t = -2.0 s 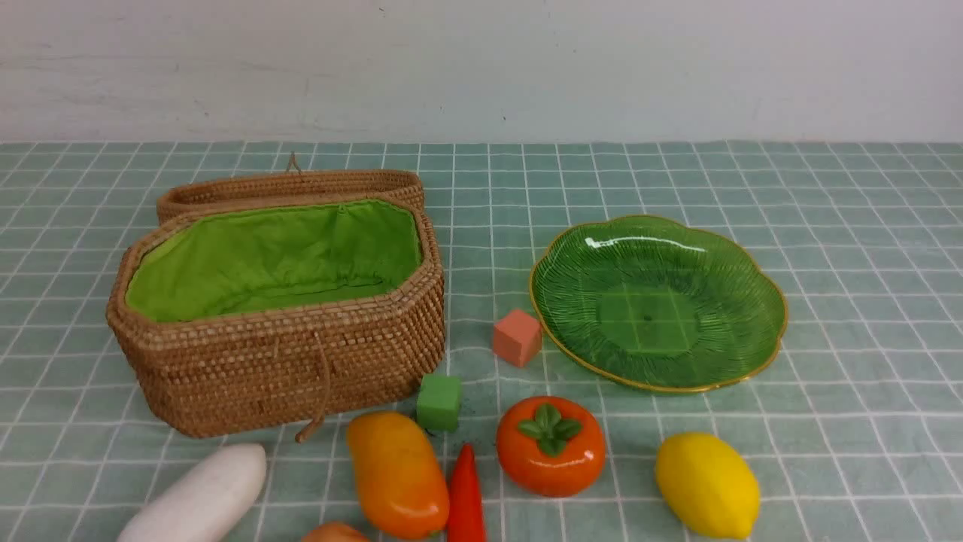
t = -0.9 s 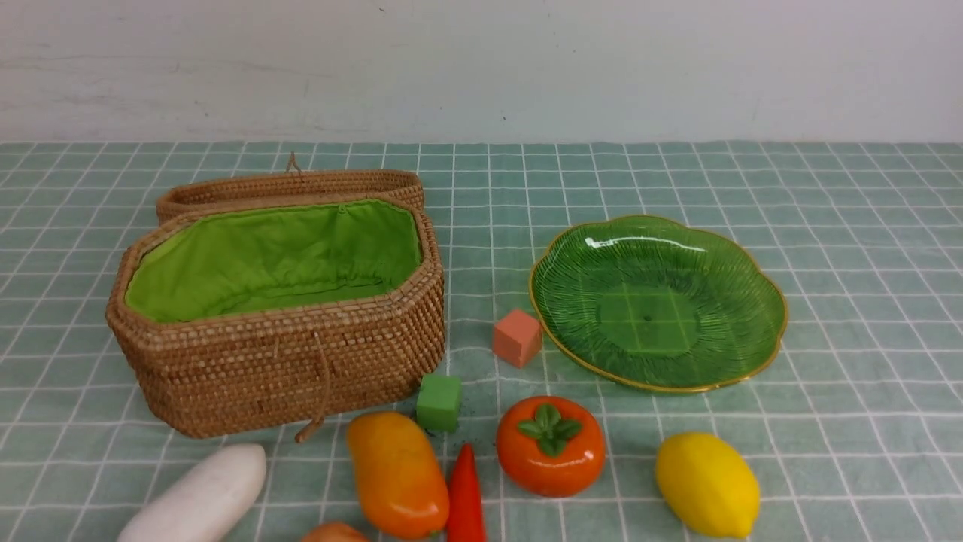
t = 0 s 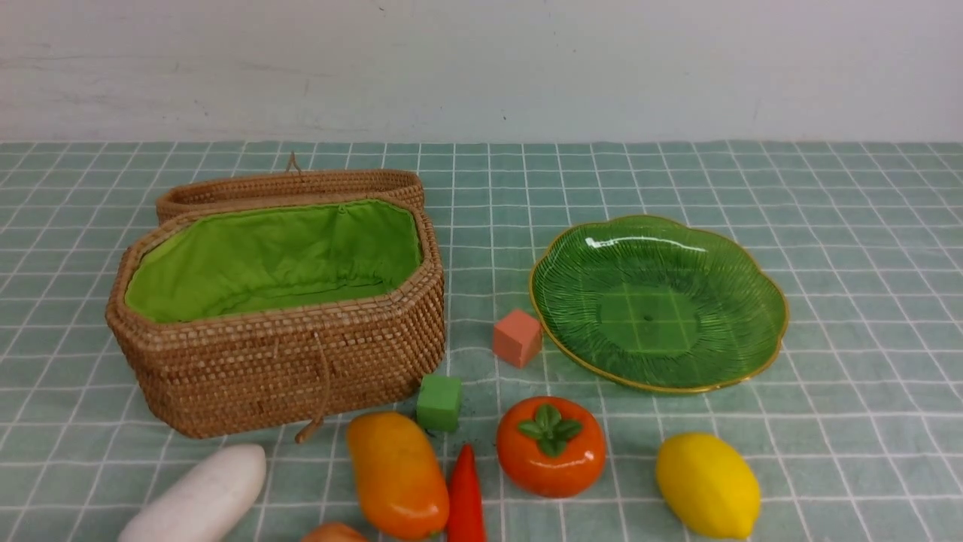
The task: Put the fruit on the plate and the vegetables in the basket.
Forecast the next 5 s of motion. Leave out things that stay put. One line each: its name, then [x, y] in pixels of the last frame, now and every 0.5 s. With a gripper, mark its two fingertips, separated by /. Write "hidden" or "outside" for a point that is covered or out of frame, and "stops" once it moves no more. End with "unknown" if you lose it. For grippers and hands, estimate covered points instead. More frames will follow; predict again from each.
white radish: [193, 504] [193, 504] [193, 504] [193, 504] [169, 451] [138, 383] [108, 316] [198, 197] [289, 295] [313, 307] [313, 307]
robot's left gripper: outside outside outside outside/[28, 410] [137, 471]/[219, 500] [171, 540]/outside [83, 306]/[134, 363] [203, 161]/[251, 211] [232, 179]/[291, 237] [206, 510]/[279, 539] [287, 534]/outside

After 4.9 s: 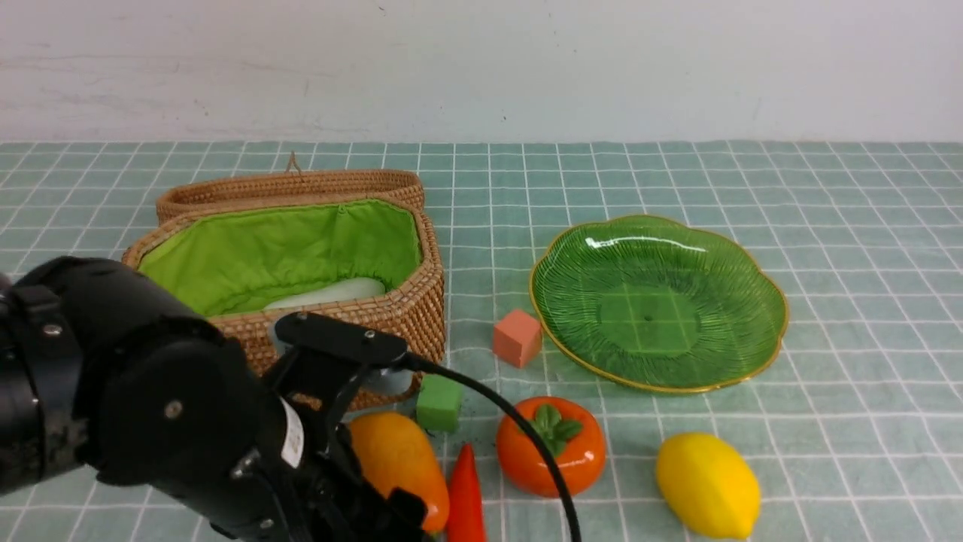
robot's left gripper: [313, 528]/outside outside outside outside outside [240, 450]/[319, 460] [217, 197]/[291, 209] [192, 206]/[283, 204] [192, 373]/[277, 354] [387, 463]/[466, 445] [370, 491]/[449, 480]

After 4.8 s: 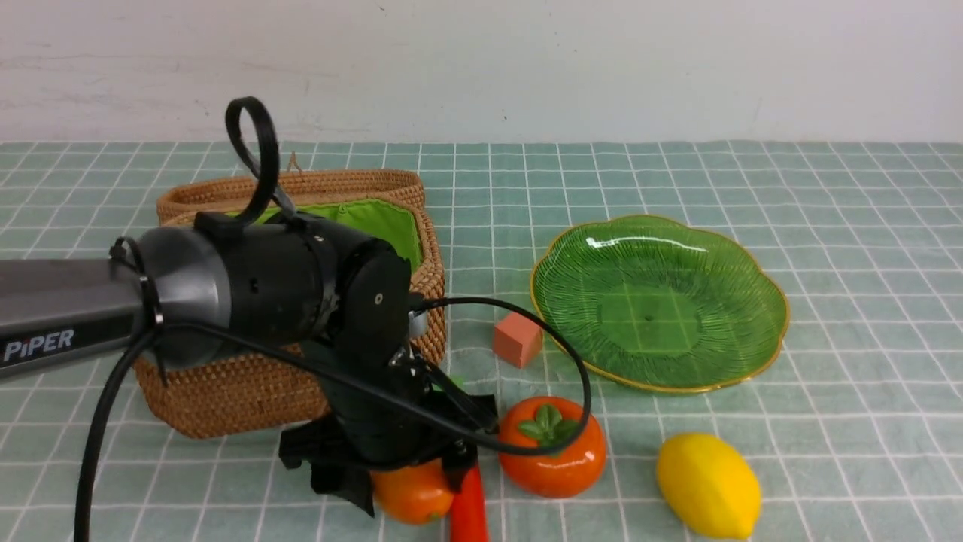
orange mango: [408, 470] [407, 464] [406, 459] [409, 460] [414, 401] [507, 361] [599, 322] [689, 295] [716, 297] [730, 298] [730, 298]
red-orange carrot: [469, 510] [468, 510] [466, 510] [466, 510] [466, 510] [466, 510] [466, 510] [466, 510] [466, 510] [459, 515] [387, 462]
robot's left gripper: [375, 497]/[454, 484] [354, 458]/[434, 450] [357, 430]/[435, 425] [376, 462]/[448, 458] [378, 384]/[457, 379] [539, 229]/[608, 222] [600, 282]/[667, 282] [543, 258]/[619, 260] [399, 419]/[481, 435] [422, 537]/outside [398, 532]/outside

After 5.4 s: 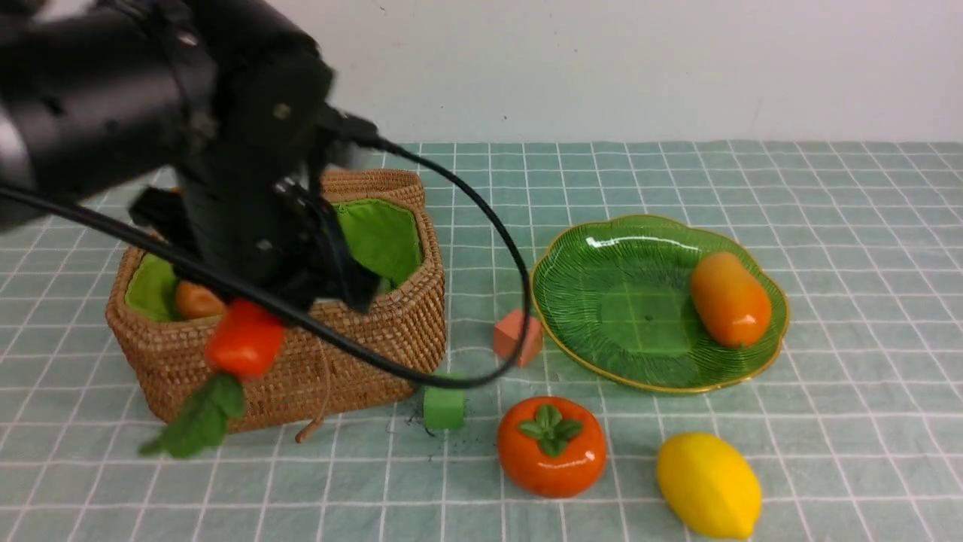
red-orange carrot: [253, 331] [274, 184] [313, 290] [313, 294] [313, 294] hidden hidden hidden hidden [313, 294] [313, 294]
orange-red persimmon: [551, 446] [551, 446] [551, 446] [551, 446] [552, 438] [553, 434] [557, 434] [561, 434] [563, 416] [599, 275] [604, 280]
robot's left gripper: [242, 291]/[290, 311] [275, 157]/[303, 191] [257, 250]/[321, 297] [463, 428]/[534, 427] [481, 465]/[551, 462] [495, 426]/[564, 411] [507, 436]/[569, 420] [514, 428]/[567, 419] [516, 406]/[570, 398] [550, 275]/[601, 257] [566, 283]/[611, 264]

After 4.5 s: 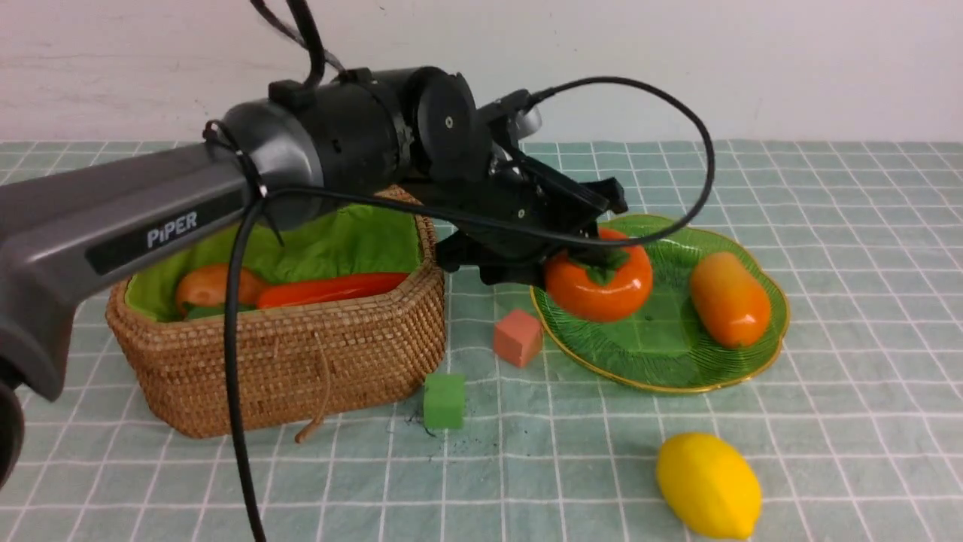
orange-red persimmon: [599, 275] [604, 280] [605, 293] [601, 312] stops
robot's left gripper: [550, 275]/[601, 257] [566, 283]/[611, 264] [564, 289]/[614, 268] [556, 278]/[611, 266] [297, 111]/[334, 114] [53, 452]/[53, 452] [46, 464]/[46, 464] outside outside outside outside

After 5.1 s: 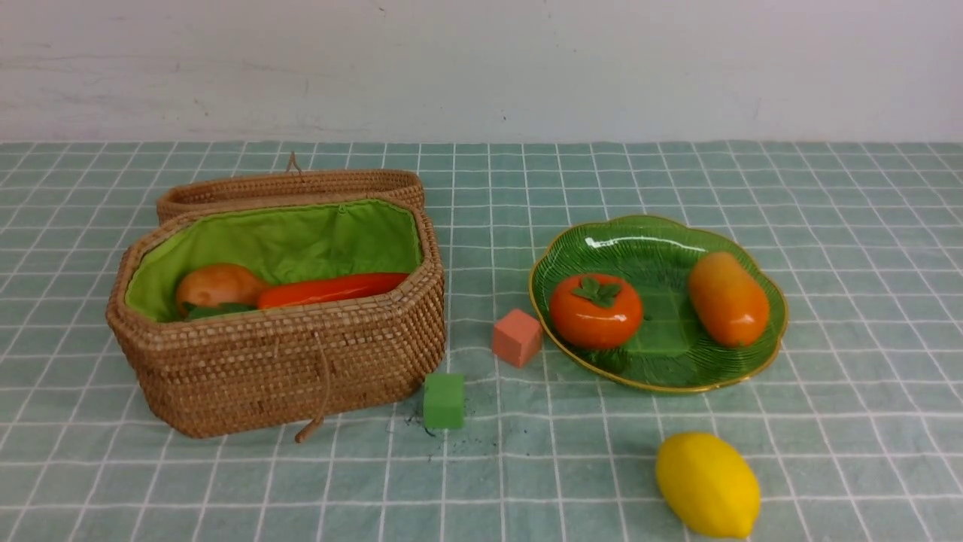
purple eggplant: hidden hidden hidden hidden hidden hidden hidden [351, 195] [315, 261] [310, 295] [308, 300]
robot's right gripper: outside outside outside outside outside/[734, 515] outside outside [299, 186]/[338, 157] [291, 229]/[355, 185] [575, 205]/[633, 164] [680, 475]/[752, 448]

